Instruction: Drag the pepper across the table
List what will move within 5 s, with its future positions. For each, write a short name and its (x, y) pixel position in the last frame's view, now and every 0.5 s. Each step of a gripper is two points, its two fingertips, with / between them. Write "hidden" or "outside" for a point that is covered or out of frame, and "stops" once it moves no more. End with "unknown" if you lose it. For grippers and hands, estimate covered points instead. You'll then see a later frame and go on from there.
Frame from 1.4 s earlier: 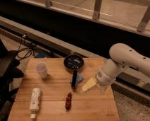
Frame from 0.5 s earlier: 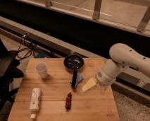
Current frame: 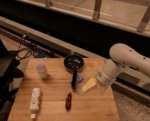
robot's right gripper: (84, 94)/(100, 94) (84, 94)/(100, 94) (83, 94)/(99, 94) (80, 94)/(96, 93) (74, 95)/(91, 93) (69, 95)/(87, 91) (67, 91)/(84, 88) (69, 90)/(86, 87) (64, 91)/(81, 88) (60, 93)/(77, 89) (58, 95)/(76, 90)

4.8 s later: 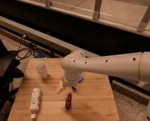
robot's right gripper: (59, 94)/(77, 89) (58, 94)/(76, 89) (57, 95)/(75, 89) (60, 98)/(77, 94) (63, 100)/(79, 98) (62, 102)/(78, 100) (61, 103)/(78, 100) (60, 103)/(77, 101) (60, 103)/(77, 101) (58, 105)/(75, 102) (58, 107)/(73, 104)

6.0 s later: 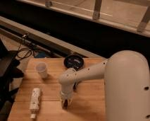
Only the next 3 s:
dark red pepper: (66, 101) (62, 102) (59, 103) (57, 105) (56, 106) (54, 107) (51, 109)
robot's right gripper: (62, 106)/(68, 104) (60, 107)/(63, 106) (57, 109)/(60, 108) (56, 110)/(59, 109) (55, 112)/(58, 110) (53, 113)/(56, 112) (51, 116)/(53, 114)

